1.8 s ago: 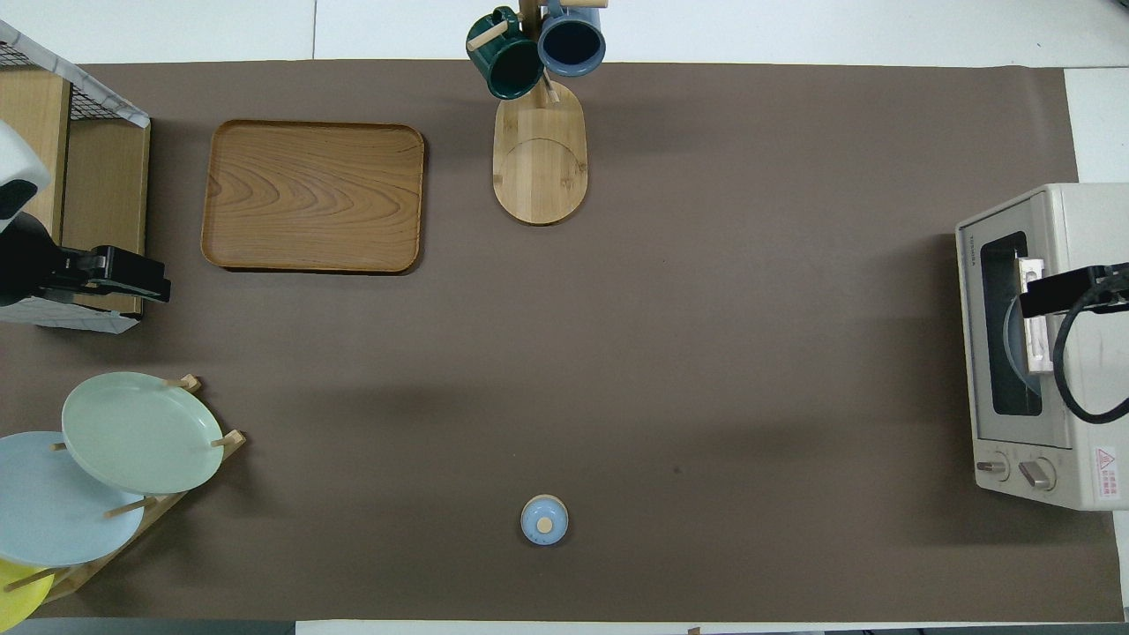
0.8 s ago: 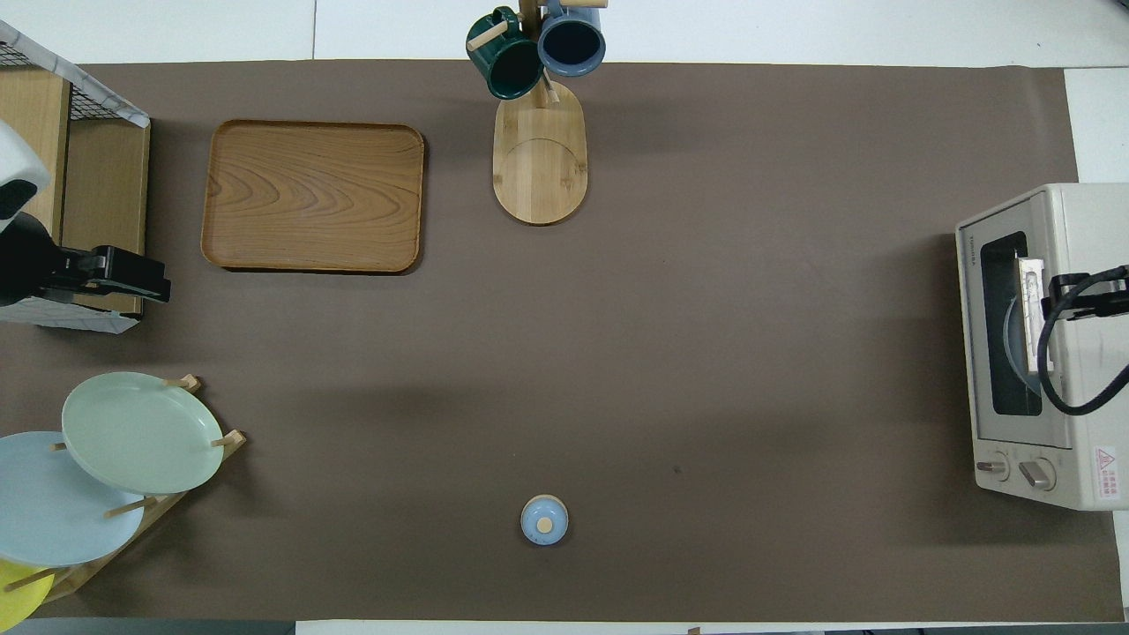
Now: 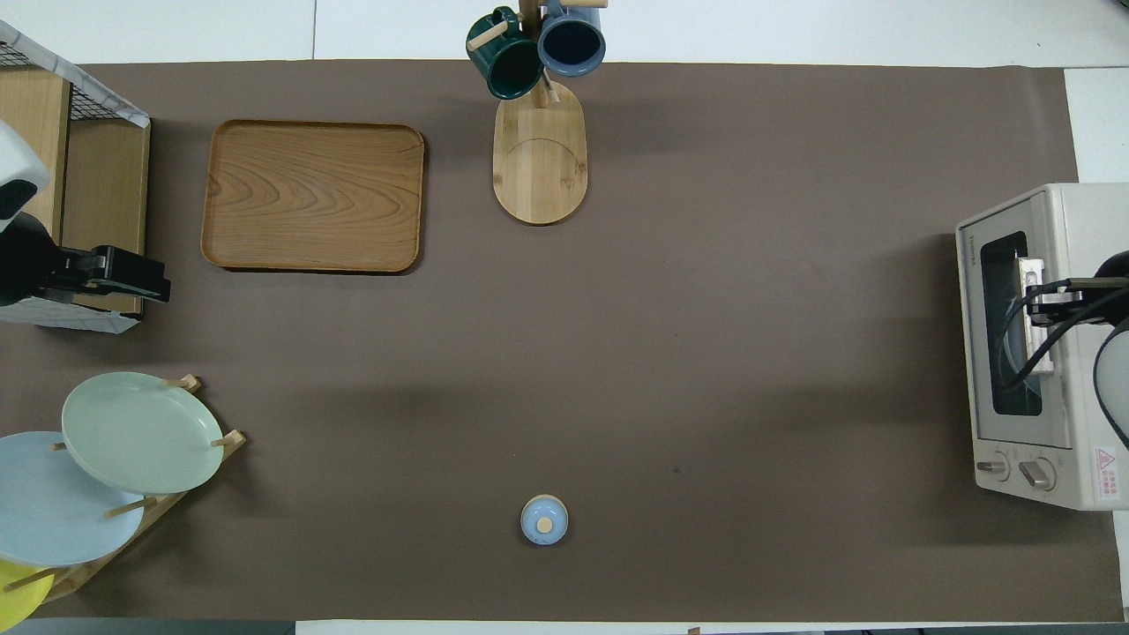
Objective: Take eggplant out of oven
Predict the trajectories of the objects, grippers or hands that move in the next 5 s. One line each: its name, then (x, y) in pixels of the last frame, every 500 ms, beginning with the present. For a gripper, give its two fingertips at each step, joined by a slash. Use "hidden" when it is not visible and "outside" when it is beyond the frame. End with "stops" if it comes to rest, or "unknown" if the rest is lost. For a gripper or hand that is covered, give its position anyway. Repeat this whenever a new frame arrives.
toaster oven door: (1014, 319) (1014, 319) (1014, 319) (1009, 319) (998, 319) (981, 321) (955, 323) (943, 325) (929, 327) (918, 330) (914, 332)
robot's right gripper: (1036, 318)/(1036, 318) (1030, 323)/(1030, 323) (1021, 325)/(1020, 325) (1008, 325)/(1007, 325) (985, 325)/(984, 325) (959, 326)/(959, 326) (911, 326)/(911, 326) (892, 323)/(891, 323) (871, 325)/(871, 325) (843, 329)/(842, 329) (839, 328)/(838, 328)

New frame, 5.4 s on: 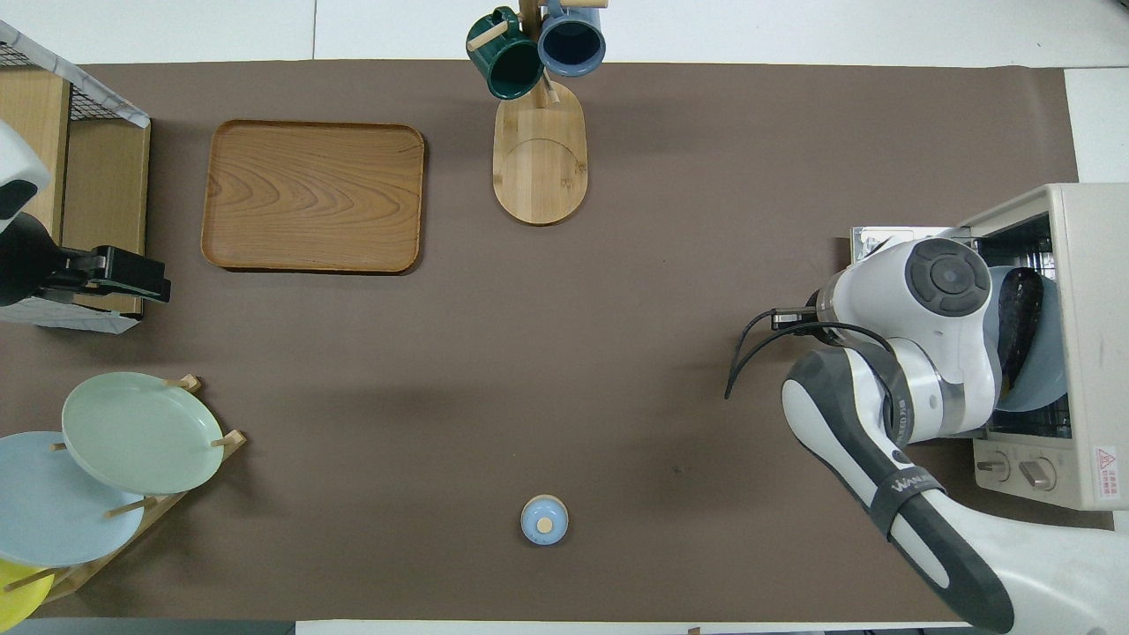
light blue plate: (1032, 339) (1032, 339) hidden (1005, 333) (1004, 332) (1004, 332) (989, 319) (908, 306) (812, 301) (734, 306) (627, 336)
dark purple eggplant: (1020, 328) hidden hidden hidden (1007, 326) (1006, 326) (1005, 326) hidden hidden (704, 309) (642, 334)
robot's right gripper: (797, 328)/(797, 328) (828, 318)/(827, 318) (939, 326)/(895, 324) (946, 335)/(915, 334) (949, 342)/(921, 344) (933, 345)/(928, 346) (931, 338)/(929, 338) (841, 322)/(839, 322) (733, 327)/(730, 327) (674, 317)/(672, 317) (529, 332)/(527, 332)

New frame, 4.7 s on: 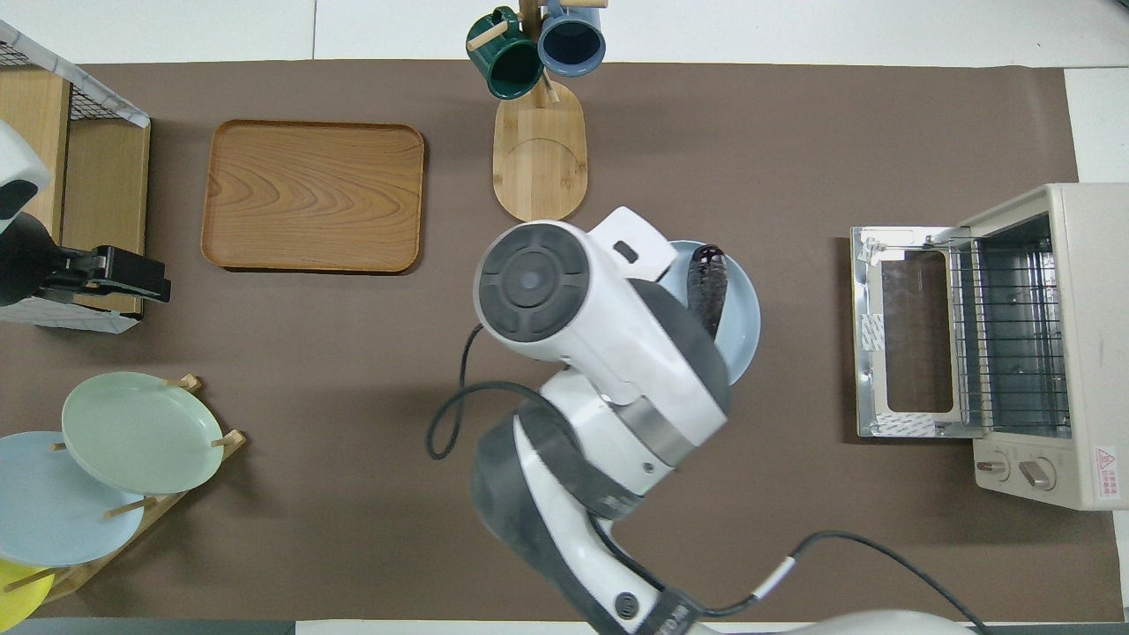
toaster oven door: (914, 332) (914, 332) (914, 332) (914, 332) (914, 332) (914, 332) (914, 332) (914, 332) (926, 328) (970, 322) (1006, 319)
light blue plate: (690, 314) (572, 356) (528, 369) stops
dark purple eggplant: (704, 309) (587, 356) (540, 371) (538, 369) hidden hidden (538, 369) (538, 369) (533, 364) (437, 296) (335, 222)
robot's left gripper: (157, 288)/(66, 290) (147, 286)/(56, 290) (143, 275)/(51, 279) (145, 270)/(53, 274) (190, 275)/(100, 273) (419, 300)/(342, 292) (556, 361)/(493, 349) (572, 377)/(512, 365) (555, 373)/(531, 369) (474, 307)/(457, 307) (331, 221)/(314, 223)
robot's right gripper: (610, 326)/(608, 326) (490, 344)/(488, 344) (465, 372)/(463, 372) (482, 327)/(456, 322) (650, 285)/(642, 284) (786, 315)/(786, 315) (819, 338)/(819, 338) (840, 342)/(839, 342) (855, 336)/(855, 336) (939, 326)/(938, 326) (1019, 325)/(1018, 325)

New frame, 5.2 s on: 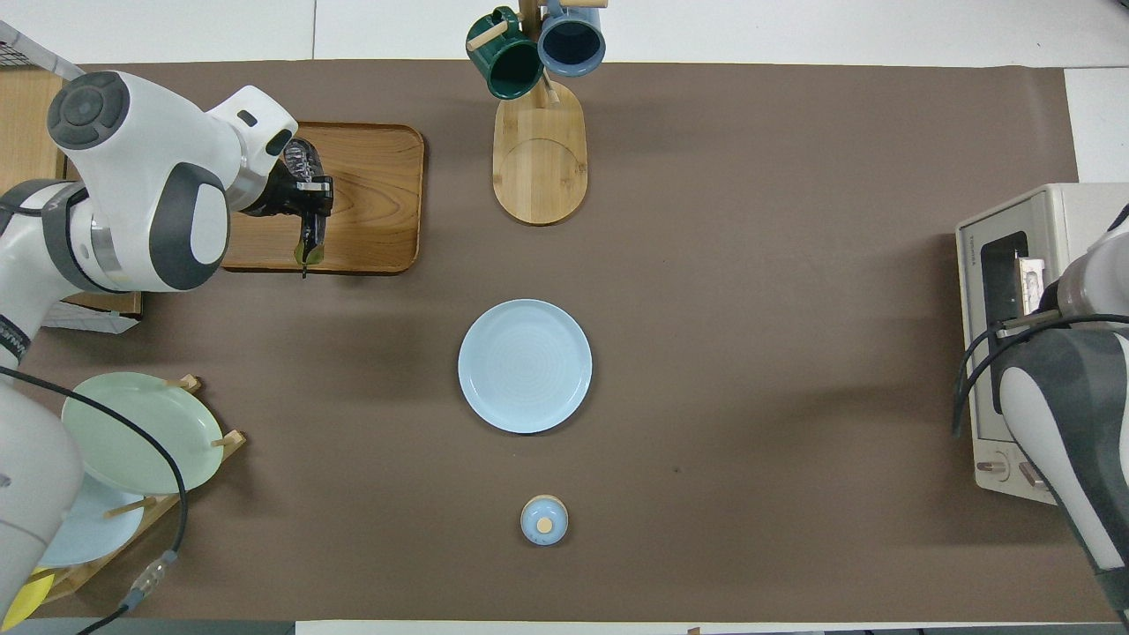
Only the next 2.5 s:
dark purple eggplant: (309, 203) (286, 185) (296, 194) stops
robot's left gripper: (321, 203)/(305, 205) (298, 187)/(282, 188) (310, 178)/(255, 182) (175, 180)/(98, 191) (110, 263)/(15, 272) (157, 308)/(66, 315)
robot's right gripper: (1025, 336)/(1025, 336) (1050, 328)/(1039, 330) (1057, 317)/(1026, 322) (1072, 304)/(981, 321) (1099, 295)/(1006, 306) (1127, 288)/(1031, 297)

